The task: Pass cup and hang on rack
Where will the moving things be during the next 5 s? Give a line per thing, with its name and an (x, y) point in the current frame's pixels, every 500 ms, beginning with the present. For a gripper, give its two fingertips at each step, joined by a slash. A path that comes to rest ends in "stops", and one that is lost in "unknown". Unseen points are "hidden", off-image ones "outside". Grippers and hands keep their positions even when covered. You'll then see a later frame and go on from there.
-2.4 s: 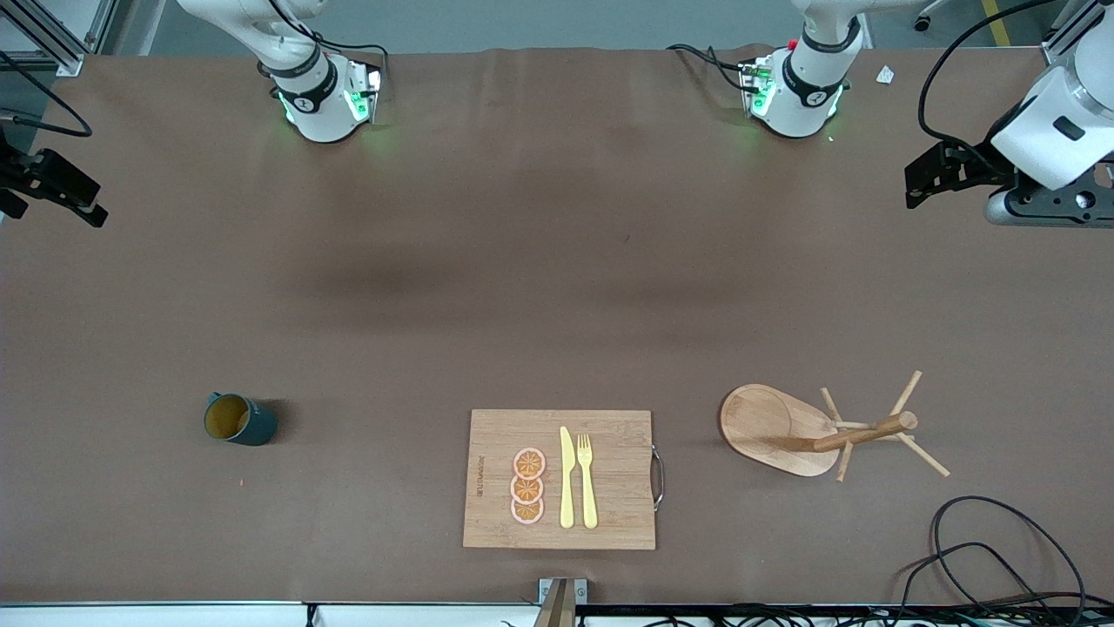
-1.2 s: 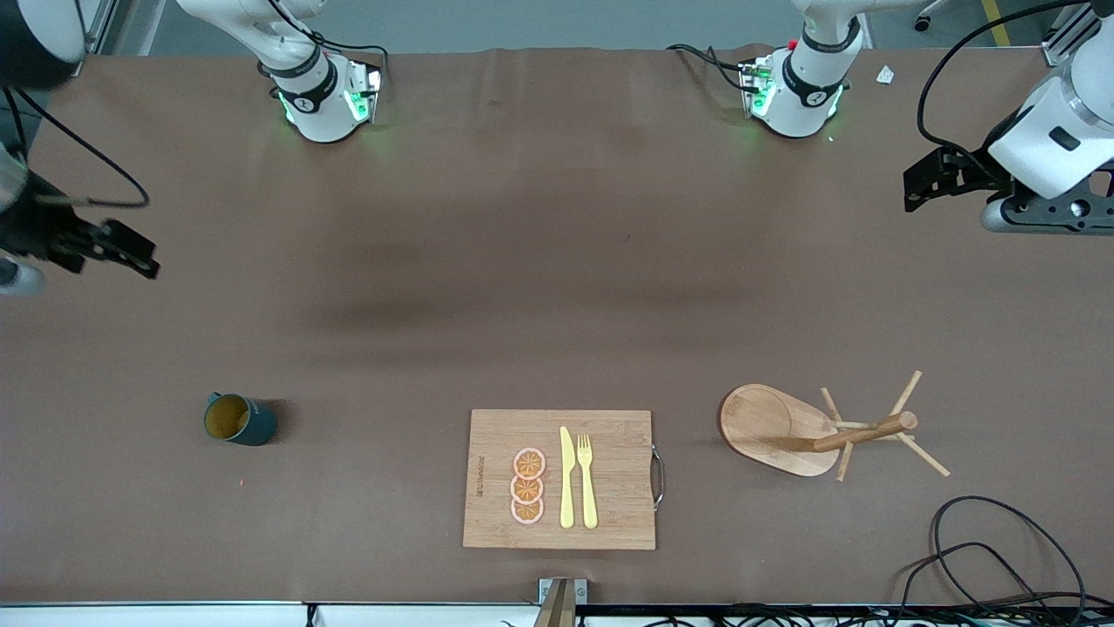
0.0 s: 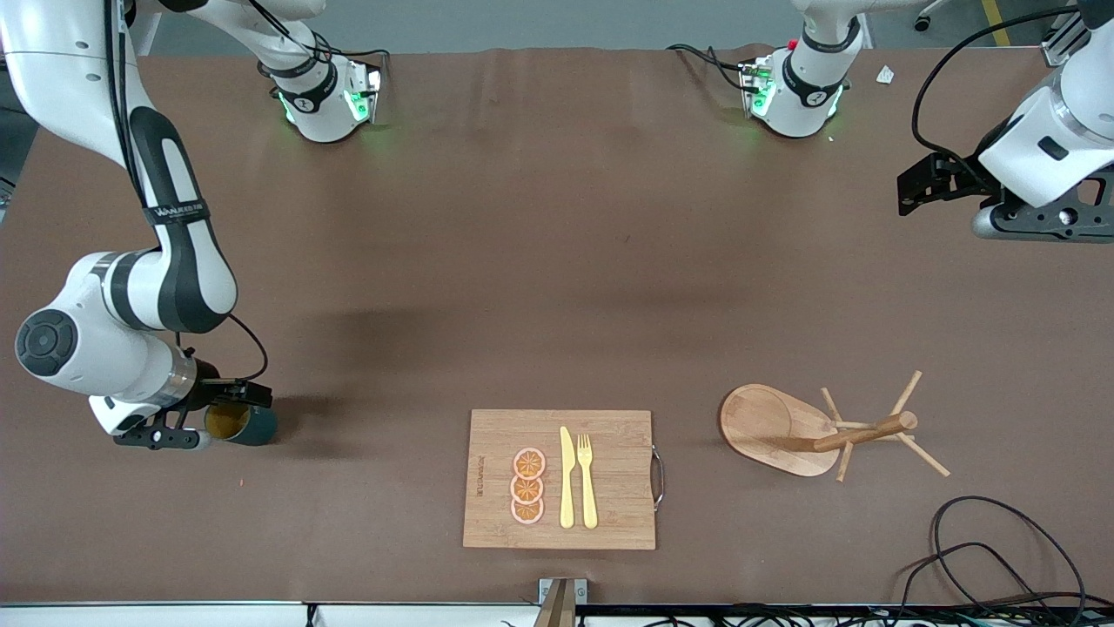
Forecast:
dark teal mug: (240, 420) (240, 420) (244, 420) (255, 422) (324, 417) (486, 358) (565, 338) (611, 336) (656, 333) (668, 333) (668, 333)
robot's left gripper: (903, 210)/(977, 214) (904, 210)/(978, 214) (903, 211)/(978, 214) (903, 212)/(977, 215) (902, 213)/(976, 217) (902, 215)/(975, 218) (902, 216)/(975, 220) (902, 217)/(975, 221) (902, 216)/(976, 220) (867, 207)/(941, 216) (802, 203)/(876, 195)
robot's right gripper: (217, 399)/(266, 401) (221, 407)/(268, 409) (247, 416)/(278, 416) (261, 424)/(263, 424) (327, 415)/(329, 415) (497, 368)/(500, 368) (640, 328)/(642, 328) (669, 323)/(672, 323) (633, 324)/(672, 331) (432, 388)/(490, 403) (220, 425)/(274, 451)

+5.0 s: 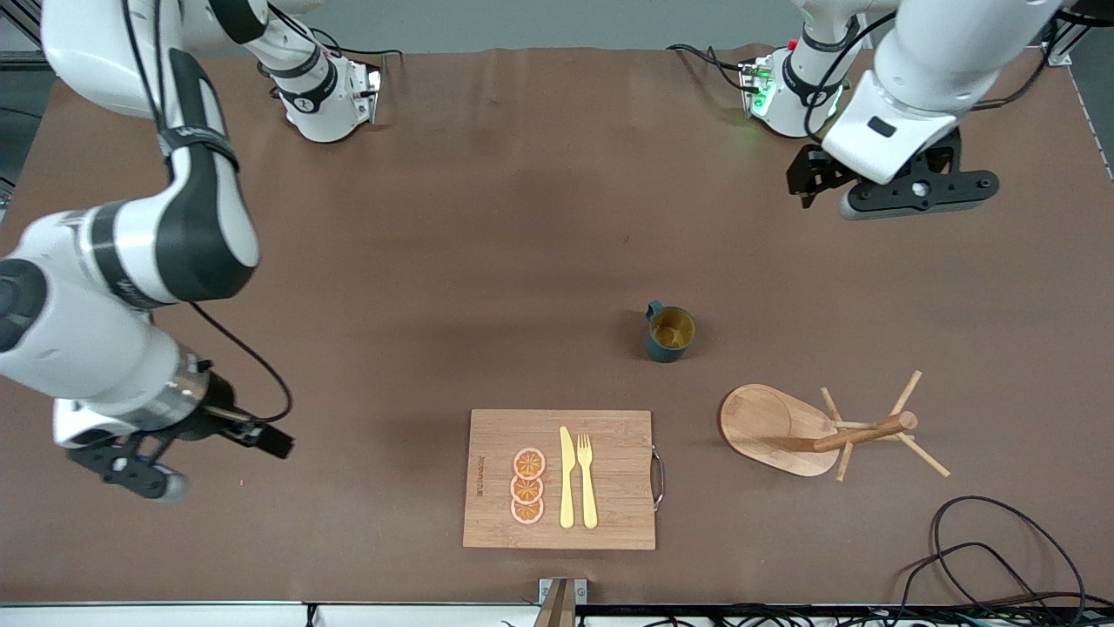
robot's left gripper: (806, 202)/(881, 195) (754, 246)/(819, 226) (694, 261)/(749, 236) (654, 258)/(699, 227) (629, 262)/(666, 233) (630, 284)/(667, 259) (625, 297)/(666, 275) (633, 306)/(666, 288) (631, 328)/(662, 312) (637, 328)/(657, 317) (642, 326)/(652, 321)
robot's right gripper: (230, 426)/(284, 450) (65, 397)/(124, 419) (1, 312)/(72, 325) outside/(61, 259) outside/(66, 246) stops

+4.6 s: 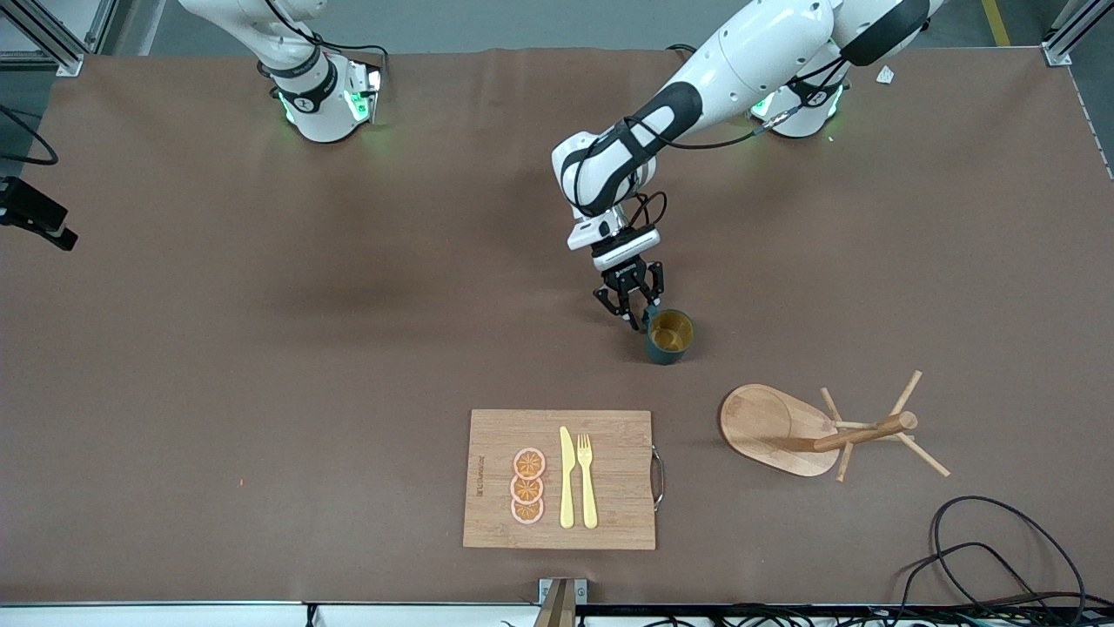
dark teal mug: (668, 334) (668, 336) (646, 339) (633, 345) (646, 360) (700, 374) (764, 377) (790, 397) (801, 420) (813, 431) (834, 439)
robot's left gripper: (636, 328)/(656, 318) (642, 326)/(651, 322) (627, 327)/(635, 322) (597, 335)/(604, 327) (611, 357)/(613, 346) (680, 375)/(677, 360) (800, 391)/(795, 375) (814, 409)/(810, 393) (828, 436)/(823, 421) (838, 444)/(834, 429) (857, 450)/(853, 436)

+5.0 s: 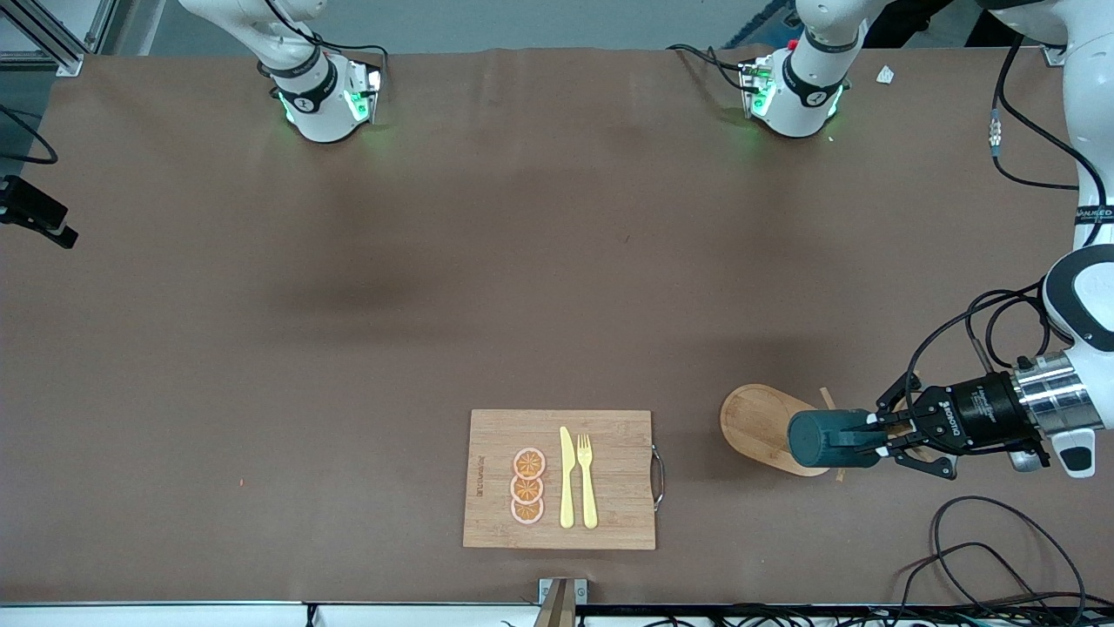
robot's left gripper: (857, 450)/(852, 436) (856, 451)/(852, 437) (858, 452)/(854, 438) (863, 454)/(858, 438) (878, 474)/(859, 415) (879, 429)/(882, 371) (899, 343)/(957, 317) (914, 326)/(983, 312) (930, 296)/(1005, 288) (933, 248)/(1010, 252) (922, 198)/(997, 199)

